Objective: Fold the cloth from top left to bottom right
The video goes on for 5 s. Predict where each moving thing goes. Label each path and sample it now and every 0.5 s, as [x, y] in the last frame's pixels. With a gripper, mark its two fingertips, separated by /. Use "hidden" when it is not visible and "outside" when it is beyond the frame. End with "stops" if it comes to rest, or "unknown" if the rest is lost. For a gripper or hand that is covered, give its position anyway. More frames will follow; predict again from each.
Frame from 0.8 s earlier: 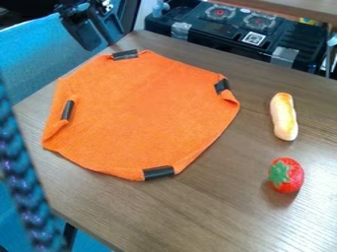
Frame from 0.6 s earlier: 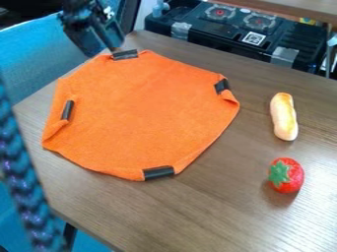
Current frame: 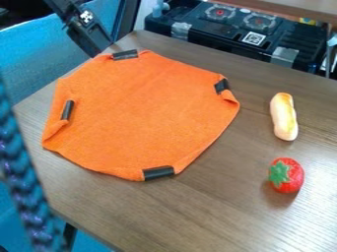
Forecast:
orange cloth with black tape: [139, 114] [139, 114] [139, 114] [139, 114] [139, 114] [139, 114] [139, 114] [139, 112] [140, 112] [140, 117] [141, 123]
black robot gripper: [107, 47]/[95, 56] [104, 54]/[99, 51] [115, 54]/[108, 48] [122, 55]/[111, 46] [129, 56]/[113, 45] [131, 59]/[115, 47] [129, 62]/[118, 52] [129, 59]/[122, 56] [132, 60]/[125, 59] [132, 90]/[127, 87] [131, 121]/[129, 114]

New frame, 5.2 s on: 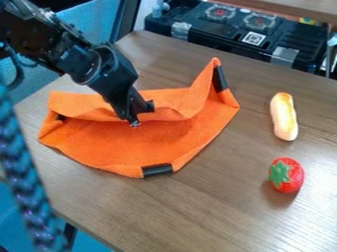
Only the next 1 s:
black robot gripper: [135, 125]/[133, 117] [149, 133]/[146, 125] [145, 148]/[142, 140]

